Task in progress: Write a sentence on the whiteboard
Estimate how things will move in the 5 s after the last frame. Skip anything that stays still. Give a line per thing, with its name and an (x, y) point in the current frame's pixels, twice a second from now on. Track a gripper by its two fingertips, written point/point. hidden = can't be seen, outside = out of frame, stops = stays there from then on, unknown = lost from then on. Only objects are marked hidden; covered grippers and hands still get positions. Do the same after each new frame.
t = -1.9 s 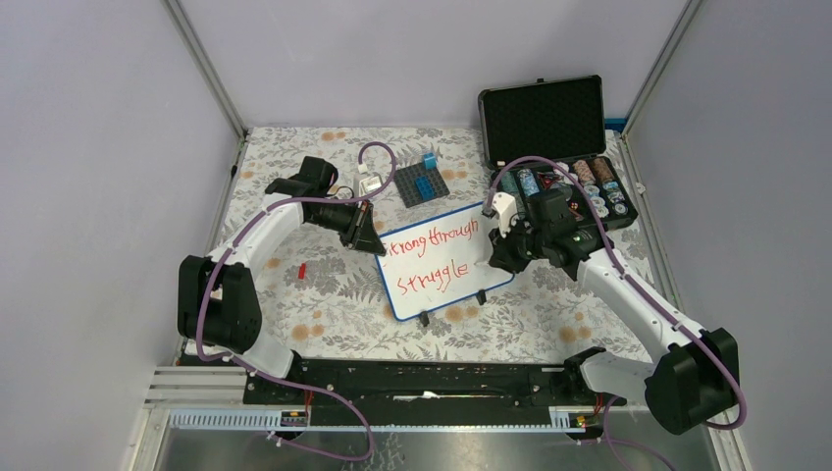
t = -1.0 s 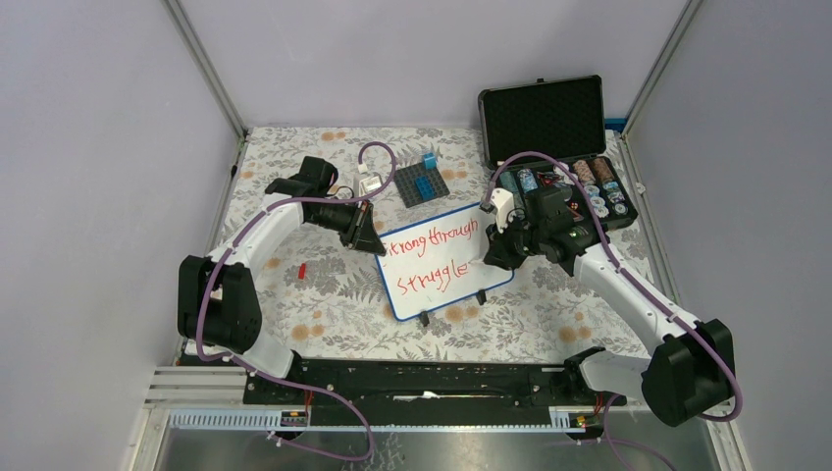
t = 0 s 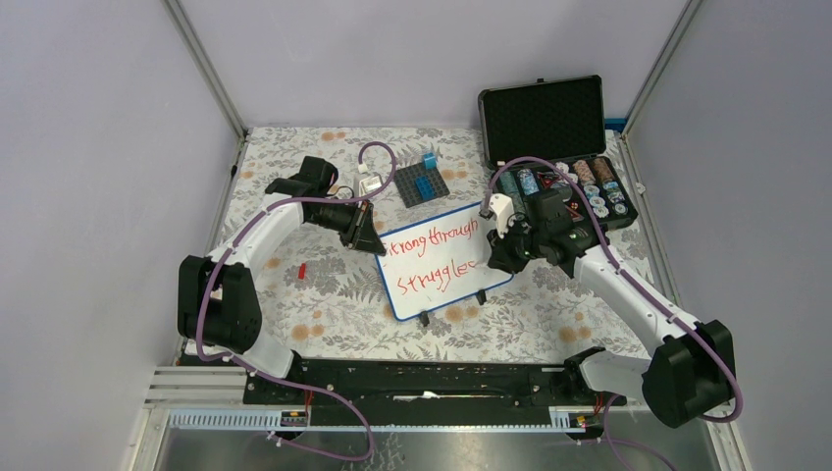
white marker pen: (493, 259) (496, 262) (495, 265) (497, 263) (500, 263) (501, 263) (491, 261) (480, 256) (474, 252) stops
red marker cap: (302, 271) (302, 271) (302, 271) (302, 271) (302, 271) (302, 271) (302, 271) (302, 271) (302, 271) (298, 271) (295, 254)
robot's left gripper: (386, 251)/(386, 252) (386, 251)/(386, 252) (386, 251)/(386, 252) (386, 251)/(386, 252) (386, 251)/(386, 252) (386, 251)/(386, 252) (355, 216)/(367, 226) (297, 251)/(314, 257) (293, 267)/(305, 269) stops
robot's right gripper: (490, 263)/(492, 260) (492, 268)/(494, 265) (488, 272)/(490, 269) (488, 268)/(490, 265) (496, 266)/(498, 263) (496, 267)/(499, 264) (490, 268)/(491, 265) (475, 256)/(477, 253) (469, 252)/(471, 250) stops

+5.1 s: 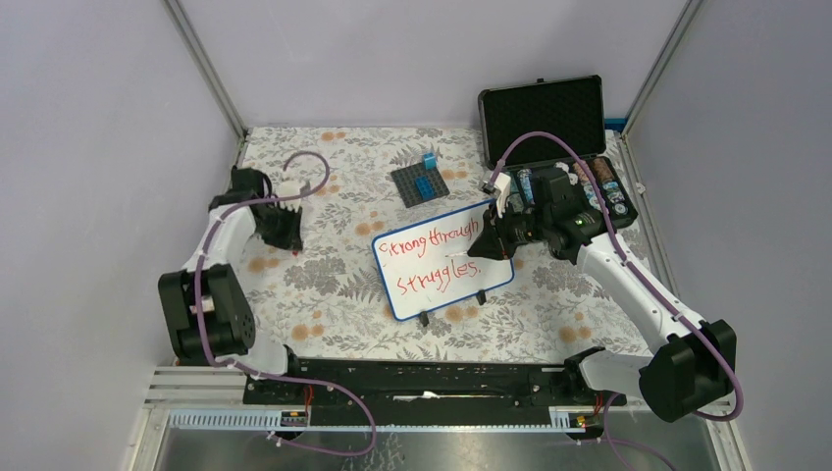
white marker pen: (472, 252) (466, 253) (461, 258) (456, 260) (455, 261) (454, 263) (453, 264) (452, 264) (449, 265) (447, 265) (442, 267)
red marker cap: (295, 248) hidden (400, 267) (404, 268) stops
robot's left gripper: (300, 248)/(302, 248) (376, 221)/(377, 223) (396, 269)/(397, 271) (404, 270)/(404, 272) (407, 271)/(407, 273) (409, 270)/(409, 272) stops
robot's right gripper: (468, 252)/(470, 249) (459, 251)/(460, 249) (453, 258)/(453, 256) (449, 258)/(449, 256) (447, 259)/(447, 257) (447, 262)/(446, 260) (446, 262)/(446, 260) (446, 262)/(446, 260) (444, 264)/(444, 262) (441, 263)/(441, 262) (437, 266)/(437, 264)

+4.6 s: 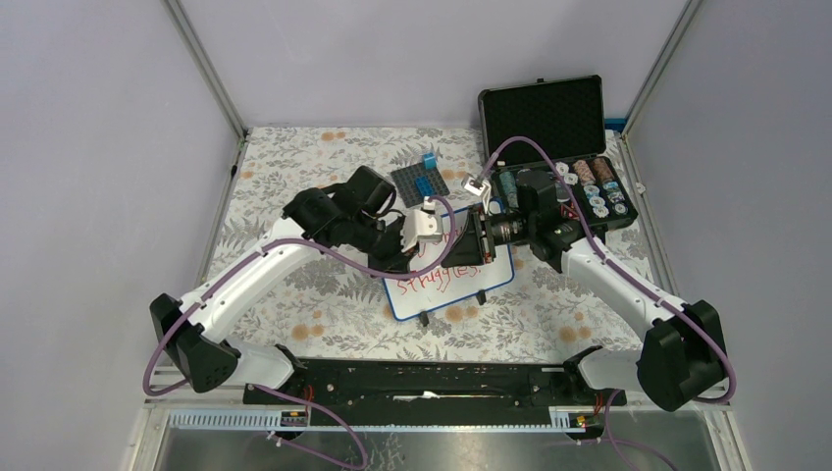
white marker pen: (446, 265) (441, 268) (436, 270) (435, 262) (438, 244) (440, 238) (441, 244) (439, 250) (438, 256) (436, 261) (434, 263)
red marker cap: (410, 272) (408, 274) (406, 276) (406, 267) (410, 248) (412, 241) (413, 248) (412, 254) (411, 260) (410, 265) (407, 267)
robot's left gripper: (410, 275)/(410, 277) (414, 274)/(414, 276) (412, 275)/(413, 277) (417, 243)/(421, 262) (383, 206)/(390, 226) (399, 231)/(403, 254) (413, 255)/(414, 263) (416, 265)/(417, 268) (415, 271)/(416, 274) (414, 254)/(418, 269) (415, 253)/(419, 273)
robot's right gripper: (441, 263)/(441, 261) (435, 266)/(435, 264) (429, 269)/(429, 267) (426, 268)/(426, 266) (435, 234)/(434, 233) (435, 236)/(435, 236) (434, 243)/(434, 242) (435, 252)/(435, 251) (432, 258)/(432, 257) stops

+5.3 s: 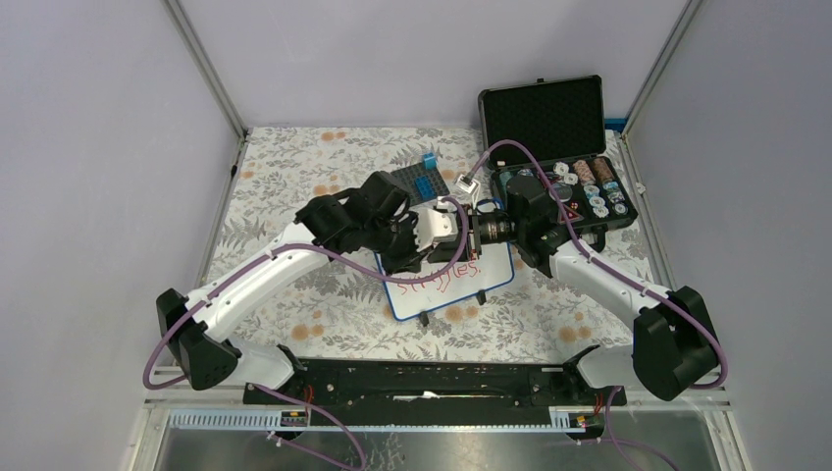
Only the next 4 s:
white marker pen: (433, 263) (407, 223) (336, 185) (312, 227) (307, 254) (313, 259) stops
red marker cap: hidden (380, 232) (322, 210) (300, 246) (299, 272) (307, 278) stops
robot's left gripper: (419, 265)/(420, 268) (401, 242)/(402, 244) (333, 199)/(335, 200) (306, 248)/(308, 248) (306, 272)/(308, 272) (305, 274)/(316, 275) (294, 262)/(326, 268) (272, 190)/(305, 194) (246, 181)/(281, 180)
robot's right gripper: (427, 259)/(427, 258) (436, 236)/(439, 229) (483, 193)/(492, 189) (504, 217)/(527, 207) (505, 229)/(529, 220) (506, 230)/(531, 220) (507, 232)/(531, 222) (524, 205)/(551, 196) (559, 193)/(588, 190)

